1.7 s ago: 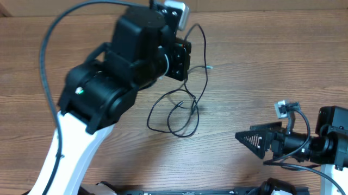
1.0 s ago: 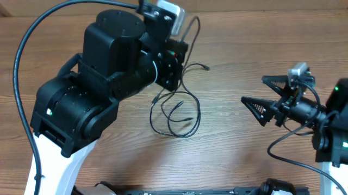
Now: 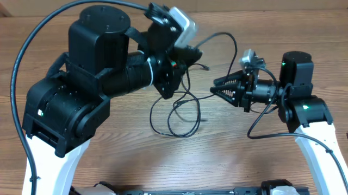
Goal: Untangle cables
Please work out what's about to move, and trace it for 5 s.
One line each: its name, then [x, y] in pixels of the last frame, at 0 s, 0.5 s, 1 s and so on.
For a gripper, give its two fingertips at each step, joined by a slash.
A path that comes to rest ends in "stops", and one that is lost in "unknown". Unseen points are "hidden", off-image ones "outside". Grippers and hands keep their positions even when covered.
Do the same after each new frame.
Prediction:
black cable with dark plugs: [207, 76] [198, 77] [200, 72] [198, 66] [200, 64] [230, 49] [314, 43] [329, 47] [325, 53] [321, 58] [322, 68]
robot's left gripper: [200, 54]/[200, 54] [201, 46]/[201, 46] [200, 38]/[200, 38] [204, 38]/[204, 38] [201, 38]/[201, 38] [147, 55]/[182, 46] [136, 68]/[172, 60] [136, 74]/[171, 66] [136, 75]/[171, 68] [136, 70]/[171, 62] [122, 77]/[155, 70]
robot's right gripper: [211, 90]/[213, 84] [195, 101]/[196, 90] [190, 110]/[190, 94] [189, 100]/[192, 83] [187, 90]/[187, 90] [209, 65]/[209, 65] outside [327, 50]/[327, 50] [321, 40]/[338, 56] [318, 41]/[339, 62] [268, 37]/[300, 46]

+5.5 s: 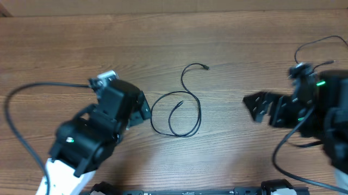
black cable with silver plug: [179, 107] [179, 107] [179, 107] [179, 107] [182, 101] [184, 95] [185, 92] [183, 83] [182, 74] [180, 73] [178, 73]
robot's left gripper: [113, 110]/[143, 100] [166, 117]/[189, 115] [190, 115]/[205, 114] [196, 115]/[197, 115] [182, 83]/[183, 82] [184, 86]/[184, 86] [184, 89]/[184, 89] [183, 92]/[183, 92] [169, 105]/[179, 85] [157, 105]/[173, 84] [128, 111]/[146, 91]
robot's right gripper: [245, 105]/[276, 107] [234, 124]/[259, 130] [234, 124]/[259, 131] [235, 125]/[260, 132] [229, 124]/[252, 127] [208, 124]/[226, 119] [195, 119]/[217, 129] [196, 110]/[211, 130] [195, 108]/[212, 124] [190, 100]/[209, 111] [192, 93]/[214, 101]

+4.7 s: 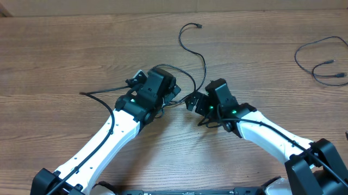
black cable with silver plug: [179, 73] [177, 73] [201, 64] [226, 55] [245, 47] [251, 47] stops
robot's left gripper: [152, 104]/[171, 85] [121, 117]/[138, 96] stops
robot's right gripper: [189, 101]/[210, 109] [187, 88]/[209, 95] [187, 96]/[189, 96] [238, 85]/[238, 85] [295, 37]/[295, 37] [278, 44]/[303, 53] [318, 11]/outside [312, 85]/outside [297, 112]/[333, 127] stops

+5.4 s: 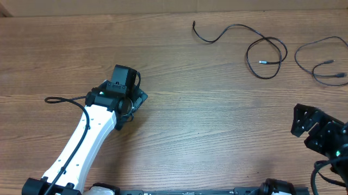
robot's right gripper: [296, 113]/[333, 128] [294, 131]/[332, 141] [290, 149]/[329, 154] [287, 157]/[326, 163] [287, 157]/[326, 163] [293, 136]/[334, 140] [282, 122]/[318, 124] [274, 109]/[306, 110] [265, 103]/[293, 105] [261, 104]/[289, 106] [259, 107]/[286, 110]

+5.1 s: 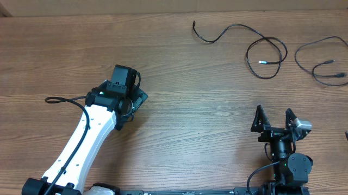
robot's left gripper: [121, 119]/[138, 97] [121, 119]/[138, 97] [121, 119]/[138, 97] [121, 119]/[138, 97] [121, 119]/[138, 97] [109, 112]/[125, 88] [73, 129]/[79, 107] [66, 165]/[70, 152] outside/[92, 180] outside/[91, 178] [60, 146]/[81, 135]

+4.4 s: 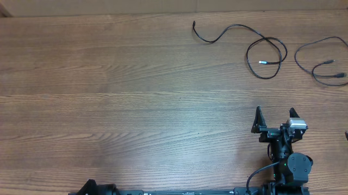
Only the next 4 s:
robot's left gripper: outside/[92, 180] [60, 160]/[73, 146] [81, 115]/[108, 111] [94, 115]/[121, 113] stops

